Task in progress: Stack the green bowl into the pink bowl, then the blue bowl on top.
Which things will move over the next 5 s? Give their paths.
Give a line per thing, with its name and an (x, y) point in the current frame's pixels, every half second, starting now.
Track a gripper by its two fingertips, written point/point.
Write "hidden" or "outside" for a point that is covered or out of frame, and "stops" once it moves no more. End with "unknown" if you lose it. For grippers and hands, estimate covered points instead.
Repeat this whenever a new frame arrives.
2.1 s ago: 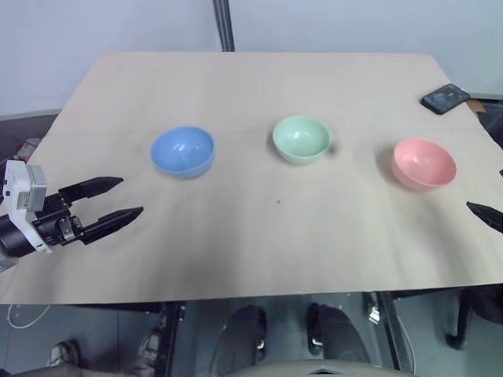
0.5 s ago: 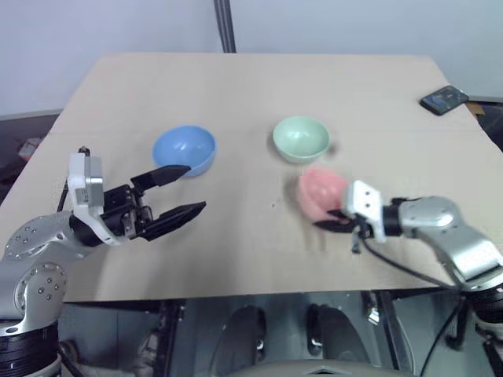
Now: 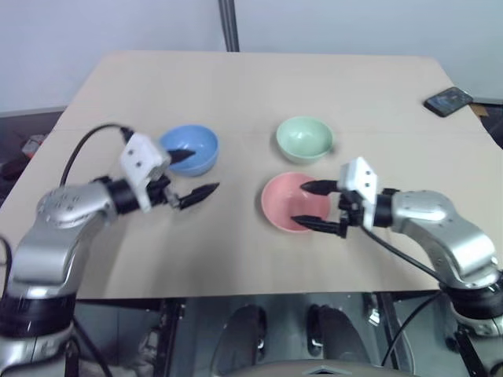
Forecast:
green bowl: (304, 139) (304, 139) (304, 138) (303, 124) (310, 122) (322, 123) (322, 119) (322, 115) (321, 116) (305, 115) (307, 115)
blue bowl: (188, 150) (188, 150) (188, 150) (188, 150) (188, 150) (188, 150) (188, 150) (188, 150) (188, 150) (174, 155) (176, 154)
left gripper: (196, 152)/(219, 184) (253, 126)/(260, 151) (293, 128)/(287, 152) (294, 136)/(289, 145) (299, 126)/(294, 141) (312, 122)/(307, 142) (316, 123)/(311, 140) (321, 124)/(315, 137) (311, 116)/(305, 138) (251, 133)/(263, 159) (191, 155)/(215, 177)
right gripper: (299, 186)/(291, 218) (349, 166)/(326, 190) (383, 169)/(355, 191) (381, 155)/(351, 181) (380, 153)/(350, 178) (380, 152)/(351, 175) (382, 153)/(352, 176) (384, 155)/(353, 177) (378, 157)/(349, 178) (365, 131)/(346, 156) (311, 126)/(307, 156)

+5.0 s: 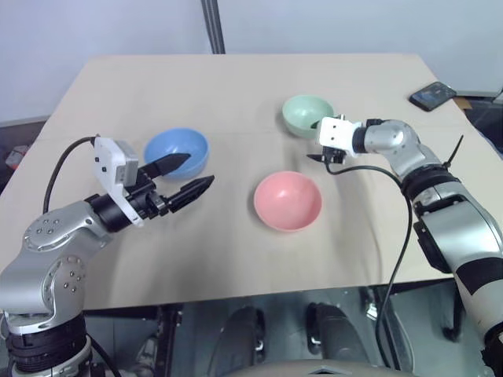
pink bowl: (286, 202) (286, 202) (286, 202) (286, 202) (286, 202) (286, 203) (287, 204) (290, 204) (297, 201) stops
green bowl: (307, 115) (305, 115) (307, 114) (316, 112) (317, 127) (295, 171) (283, 201) (288, 197) (297, 197) stops
blue bowl: (176, 154) (174, 155) (174, 155) (174, 154) (176, 153) (177, 153) (182, 152) (186, 151) (208, 147) (287, 156) (296, 184)
left gripper: (191, 155)/(215, 177) (183, 164)/(210, 184) (176, 162)/(206, 182) (166, 167)/(198, 186) (184, 165)/(209, 187) (196, 163)/(219, 185) (198, 159)/(218, 181) (191, 153)/(207, 174) (220, 167)/(227, 174) (278, 166)/(285, 181) (261, 139)/(272, 170)
right gripper: (311, 126)/(307, 156) (312, 117)/(307, 144) (311, 123)/(307, 143) (319, 133)/(316, 141) (322, 150)/(319, 158) (316, 163)/(313, 190) (318, 154)/(311, 199) (330, 132)/(310, 175) (347, 135)/(326, 177) (381, 128)/(351, 167) (382, 148)/(355, 183)

